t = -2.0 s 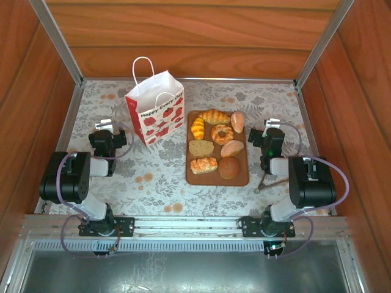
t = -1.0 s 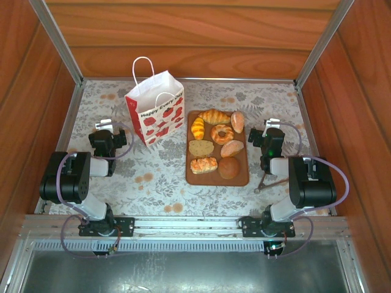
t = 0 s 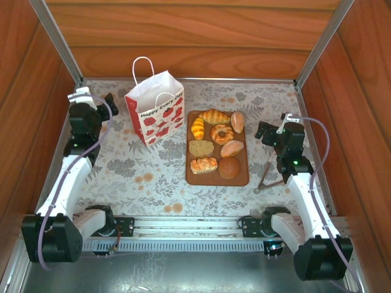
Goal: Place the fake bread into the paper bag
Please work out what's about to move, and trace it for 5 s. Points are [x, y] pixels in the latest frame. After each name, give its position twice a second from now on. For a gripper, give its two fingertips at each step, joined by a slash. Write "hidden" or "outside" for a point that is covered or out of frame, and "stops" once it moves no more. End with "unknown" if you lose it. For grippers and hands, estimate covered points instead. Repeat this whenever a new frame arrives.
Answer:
red and white paper bag: [156, 108] [156, 108] [157, 108] [158, 108] [148, 96] [144, 104] [144, 108] stops
robot's left gripper: [87, 100]/[110, 95] [115, 81]/[133, 81] [135, 85]/[149, 88] [141, 87]/[143, 88] [132, 84]/[132, 84] [124, 101]/[125, 101] [126, 105]/[126, 105] stops
robot's right gripper: [261, 123]/[281, 130] [251, 140]/[270, 148] [251, 142]/[270, 151] [252, 143]/[271, 152] [262, 146]/[282, 158] [270, 157]/[288, 174] [262, 171]/[277, 189] [263, 172]/[277, 189] [263, 166]/[275, 182] [266, 171]/[272, 179] [267, 170]/[273, 176]

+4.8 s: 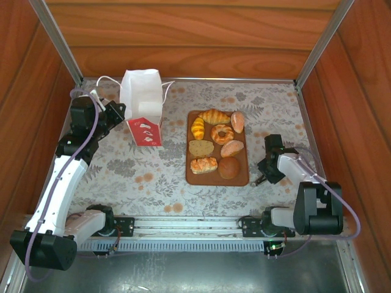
red and white paper bag: [142, 106] [147, 109] [152, 112] [157, 115] [157, 119] [156, 123] stops
white-tipped metal tongs: [275, 168] [270, 159] [264, 150] [259, 140] [250, 131] [243, 124] [239, 122] [229, 107] [219, 92] [185, 96] [172, 108]
sugared oval bread roll: [238, 121] [238, 121] [238, 121] [238, 121] [238, 121] [238, 121] [235, 116] [220, 95] [206, 73] [169, 79] [157, 96]
robot's left gripper: [124, 105]/[124, 105] [124, 105]/[124, 105] [128, 106]/[128, 106] [136, 112]/[136, 112] [138, 118]/[138, 117] stops
robot's right gripper: [266, 172]/[272, 178] [265, 162]/[273, 169] [262, 149]/[273, 154] [254, 147]/[265, 150] [245, 139]/[257, 140] [240, 131]/[251, 132] [241, 133]/[249, 132] [247, 121]/[256, 121] [225, 103]/[234, 102] [180, 106]/[188, 103] [174, 116]/[182, 112]

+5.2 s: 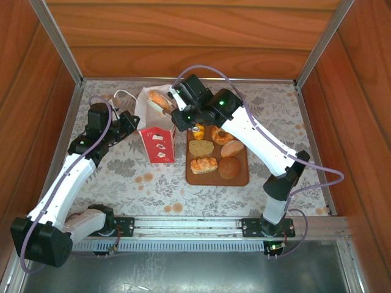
white-tipped metal tongs: [172, 112] [175, 107] [178, 102] [195, 94] [245, 106] [249, 144] [245, 148] [241, 151] [237, 154] [238, 150] [239, 145]
sugared oval bread roll: [159, 103] [161, 111] [163, 119] [164, 123] stops
sugared oval bread roll: [232, 148] [232, 148] [232, 148] [232, 148] [232, 148] [232, 148] [232, 148] [232, 148] [232, 147] [232, 142] [232, 136]
robot's left gripper: [139, 118]/[139, 118] [139, 118]/[140, 118] [140, 118]/[140, 118] [140, 119]/[141, 118] [135, 120]/[142, 115] [125, 116]/[137, 110] [123, 119]/[136, 113] [122, 119]/[135, 114] [121, 119]/[135, 114] [123, 120]/[136, 115] [125, 118]/[138, 112]
robot's right gripper: [174, 120]/[182, 116] [176, 120]/[187, 114] [181, 116]/[192, 110] [197, 106]/[208, 101] [241, 116]/[254, 114] [245, 151]/[257, 152] [241, 164]/[251, 168] [234, 158]/[242, 166] [230, 157]/[236, 164] [232, 157]/[238, 162] [236, 151]/[241, 155]

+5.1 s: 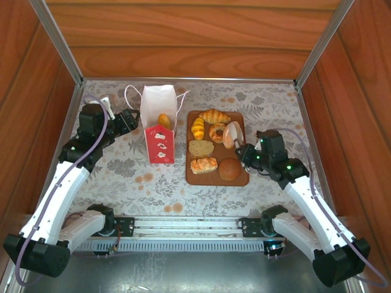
white-tipped metal tongs: [239, 145] [240, 135] [240, 124] [231, 108] [193, 99] [171, 105] [173, 118] [175, 122] [177, 122] [184, 116] [210, 111]
sugared oval bread roll: [232, 135] [230, 123] [228, 110] [215, 90] [173, 82] [154, 94] [159, 112] [161, 116] [157, 125] hidden hidden
robot's left gripper: [126, 118]/[139, 112] [133, 119]/[144, 113] [138, 113]/[145, 107] [140, 113]/[145, 108] [141, 112]/[143, 110] [141, 112]/[142, 112] [141, 112]/[141, 111] [140, 112]/[141, 111] [141, 112]/[141, 111] [139, 113]/[143, 110] [132, 115]/[143, 108]
robot's right gripper: [236, 151]/[242, 154] [240, 145]/[246, 146] [239, 134]/[245, 135] [234, 119]/[239, 119] [196, 111]/[201, 108] [177, 115]/[183, 112] [178, 129]/[184, 126] [179, 133]/[188, 128] [181, 131]/[192, 126] [184, 127]/[195, 122] [214, 120]/[225, 115]

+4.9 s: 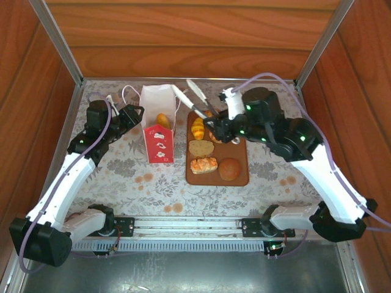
white-tipped metal tongs: [202, 109] [241, 119] [238, 132] [234, 129] [234, 130] [235, 130] [238, 123] [243, 112] [227, 100] [193, 93] [178, 96]
ring-shaped bread: [220, 133] [220, 133] [220, 133] [220, 133] [221, 132] [222, 131] [222, 117] [221, 96] [200, 79] [165, 76] [152, 83]
robot's left gripper: [134, 116]/[143, 108] [115, 112]/[132, 106] [106, 117]/[126, 113] [105, 120]/[125, 118] [104, 120]/[125, 118] [104, 120]/[125, 118] [107, 119]/[124, 115] [116, 119]/[130, 112] [128, 119]/[140, 111] [135, 115]/[143, 109] [136, 112]/[141, 108]
robot's right gripper: [205, 121]/[216, 116] [238, 129]/[251, 128] [237, 142]/[248, 143] [234, 138]/[244, 138] [234, 141]/[242, 141] [236, 140]/[243, 140] [242, 134]/[248, 133] [248, 122]/[254, 122] [230, 110]/[235, 109] [197, 104]/[202, 101] [182, 106]/[187, 103]

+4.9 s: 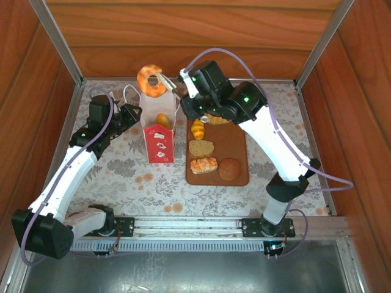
white-tipped metal tongs: [178, 94] [178, 102] [179, 108] [178, 110] [179, 108] [183, 100] [216, 106] [234, 121] [219, 138] [206, 136] [206, 137]
ring-shaped bread: [152, 81] [155, 93] [158, 101] [160, 109] [164, 121] stops
robot's left gripper: [136, 112]/[141, 109] [138, 112]/[140, 111] [139, 113]/[139, 112] [138, 113]/[139, 113] [138, 113]/[139, 113] [136, 115]/[140, 112] [130, 118]/[139, 111] [120, 122]/[134, 113] [116, 126]/[132, 116] stops
robot's right gripper: [183, 104]/[188, 101] [182, 111]/[187, 108] [183, 116]/[188, 113] [181, 118]/[190, 112] [181, 118]/[191, 112] [184, 111]/[195, 105] [219, 108]/[232, 104] [232, 135]/[244, 133] [217, 145]/[229, 144] [206, 144]/[217, 142] [206, 145]/[215, 143]

